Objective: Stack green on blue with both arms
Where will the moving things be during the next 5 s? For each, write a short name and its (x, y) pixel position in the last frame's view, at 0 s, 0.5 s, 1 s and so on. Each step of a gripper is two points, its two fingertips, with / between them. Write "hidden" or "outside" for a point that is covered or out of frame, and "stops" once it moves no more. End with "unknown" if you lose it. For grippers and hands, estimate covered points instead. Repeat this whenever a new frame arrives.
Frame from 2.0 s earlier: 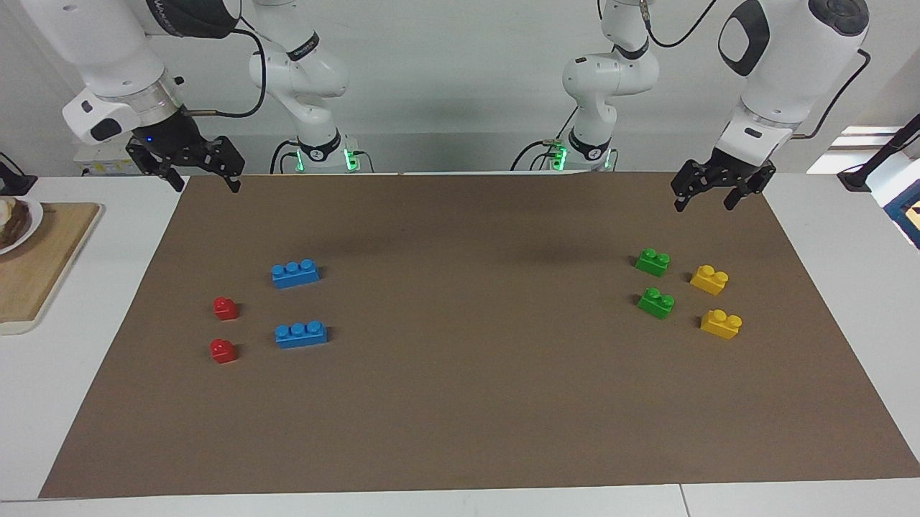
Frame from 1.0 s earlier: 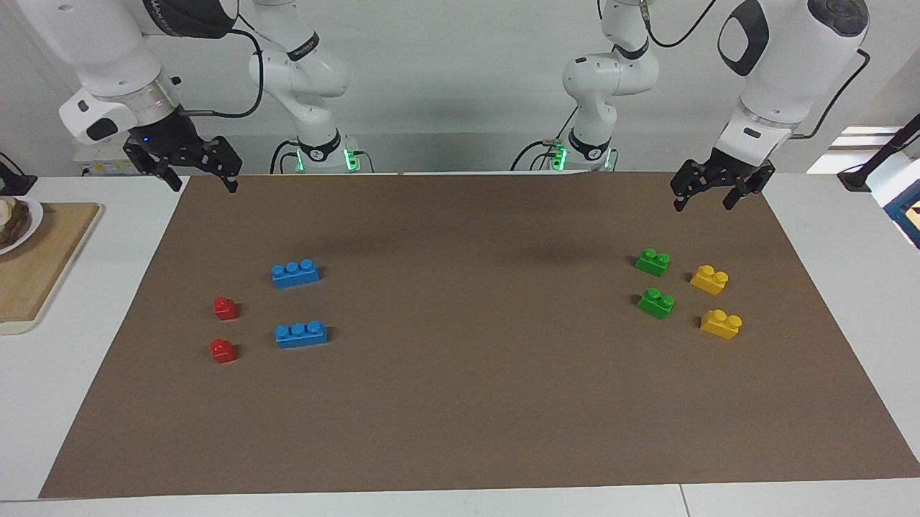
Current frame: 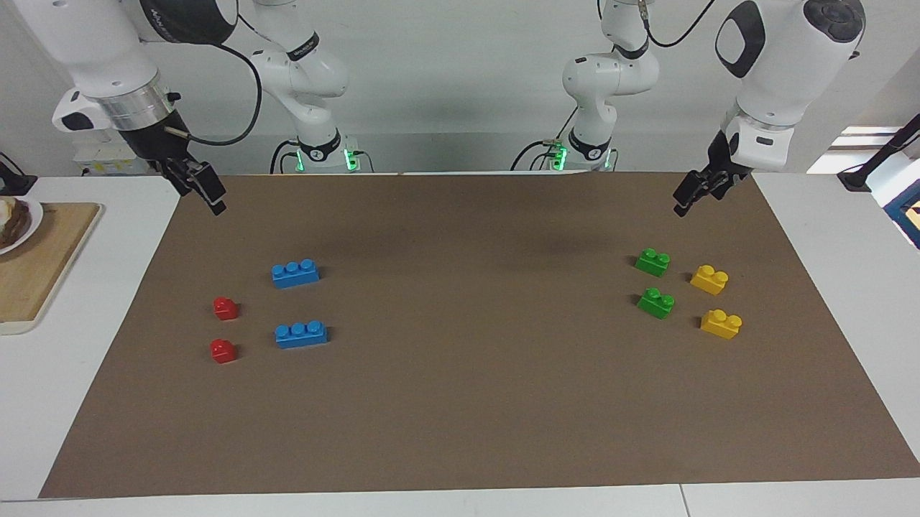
long blue brick: (300, 335) (300, 335) (300, 335) (300, 335) (300, 335) (300, 335) (300, 335) (300, 335) (301, 336) (303, 332) (333, 321)
robot's left gripper: (684, 221)/(706, 197) (681, 242)/(690, 213) (675, 278)/(682, 248) (673, 299)/(679, 269) (673, 314)/(679, 284) (671, 323)/(676, 293) (668, 327)/(673, 297) (663, 326)/(667, 296) (663, 326)/(667, 299) (664, 320)/(666, 309) (666, 321)/(668, 310)
robot's right gripper: (219, 199)/(231, 223) (241, 228)/(235, 260) (268, 275)/(264, 308) (278, 296)/(274, 329) (283, 317)/(279, 349) (289, 327)/(287, 359) (291, 329)/(290, 359) (290, 328)/(289, 358) (292, 337)/(292, 351) (288, 331)/(288, 345) (359, 309)/(359, 324)

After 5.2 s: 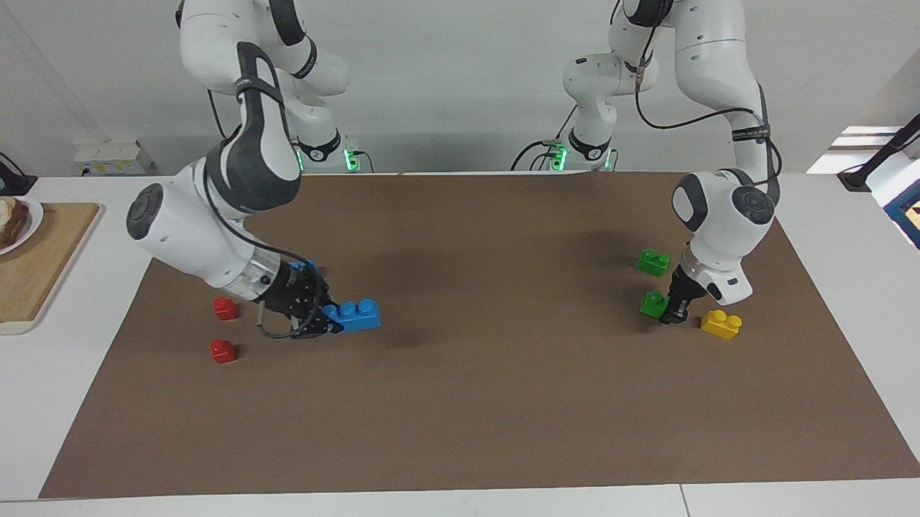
long blue brick: (355, 316) (482, 298) (492, 304) (486, 310) stops
green brick: (657, 306) (611, 289) (561, 270) (535, 268) (516, 281) (508, 289) (499, 295) (495, 298) stops
robot's left gripper: (663, 320)/(664, 308) (626, 306)/(625, 292) (573, 287)/(571, 273) (546, 285)/(544, 271) (527, 295)/(524, 282) (520, 304)/(518, 292) (514, 309)/(511, 296) (508, 313)/(506, 301) (506, 313)/(505, 300) (503, 315)/(502, 303) (516, 317)/(513, 287)
robot's right gripper: (397, 304)/(397, 320) (467, 295)/(468, 309) (477, 302)/(478, 315) (474, 308)/(474, 321) stops

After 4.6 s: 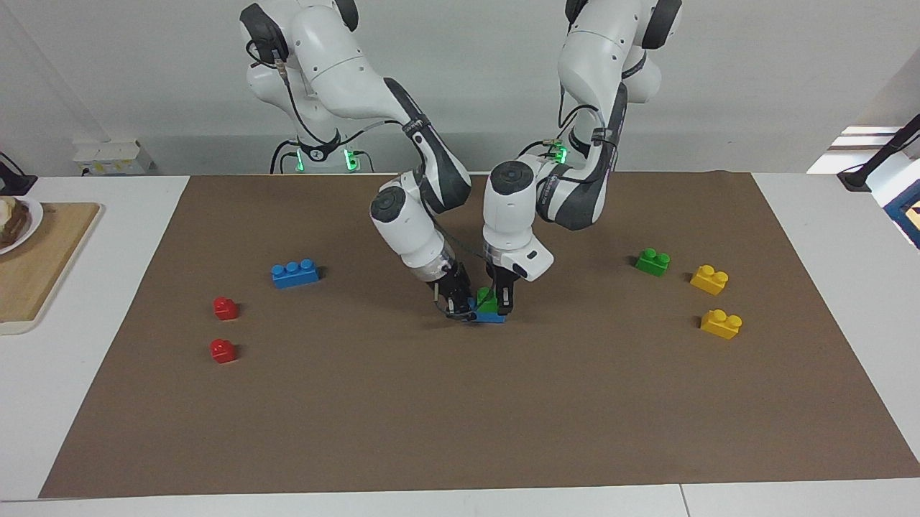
robot's left gripper: (503, 316)/(502, 303) (523, 313)/(521, 280) (581, 306)/(576, 271) (625, 306)/(627, 271) (666, 289)/(688, 260) (689, 250)/(727, 235) (692, 214)/(736, 204) (686, 203)/(732, 198) (687, 197)/(731, 193) (686, 199)/(730, 195) (687, 205)/(731, 201)
robot's right gripper: (474, 308)/(473, 320) (470, 307)/(469, 323) (457, 306)/(452, 337) (392, 298)/(396, 332) (318, 291)/(340, 312) (261, 261)/(300, 269) (217, 214)/(264, 215) (221, 191)/(269, 191) (217, 191)/(266, 191) (222, 192)/(271, 190) (210, 191)/(260, 192)

